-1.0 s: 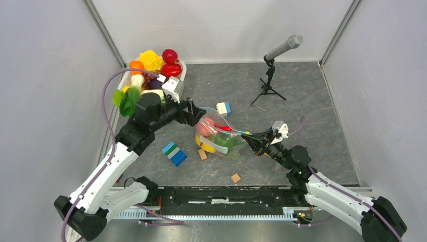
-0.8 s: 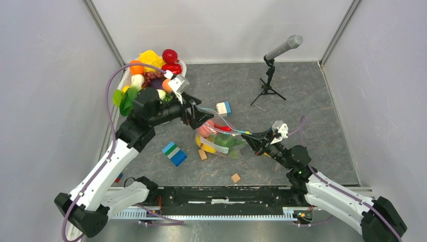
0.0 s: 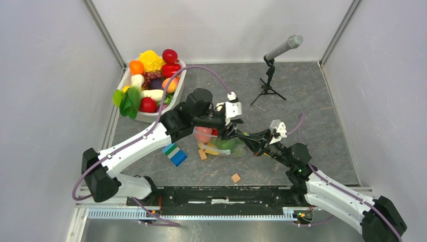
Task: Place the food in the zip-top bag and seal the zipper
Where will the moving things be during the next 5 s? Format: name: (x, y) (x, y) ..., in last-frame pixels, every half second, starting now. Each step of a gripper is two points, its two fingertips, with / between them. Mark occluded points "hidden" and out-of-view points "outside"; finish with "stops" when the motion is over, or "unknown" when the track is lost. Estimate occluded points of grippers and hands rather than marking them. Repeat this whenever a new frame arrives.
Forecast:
clear zip-top bag with toy food: (220, 137) (220, 137) (220, 137) (220, 137) (221, 137) (222, 139) (226, 141) (230, 136) (233, 129) (235, 120) (235, 122)
robot's left gripper: (244, 123)/(245, 135) (245, 130)/(245, 135) (244, 133)/(244, 133) (243, 134)/(243, 137) (244, 134)/(244, 137) (244, 135)/(244, 136) (230, 131)/(230, 131) (205, 118)/(205, 119) (197, 113)/(198, 114) (179, 100)/(197, 111) (172, 97)/(192, 105)
robot's right gripper: (239, 135)/(239, 135) (238, 135)/(238, 135) (238, 135)/(238, 135) (238, 134)/(238, 134) (238, 135)/(238, 135) (239, 134)/(239, 134) (243, 133)/(243, 133) (253, 125)/(253, 125) (256, 120)/(256, 120) (252, 97)/(252, 97) (237, 123)/(239, 120)

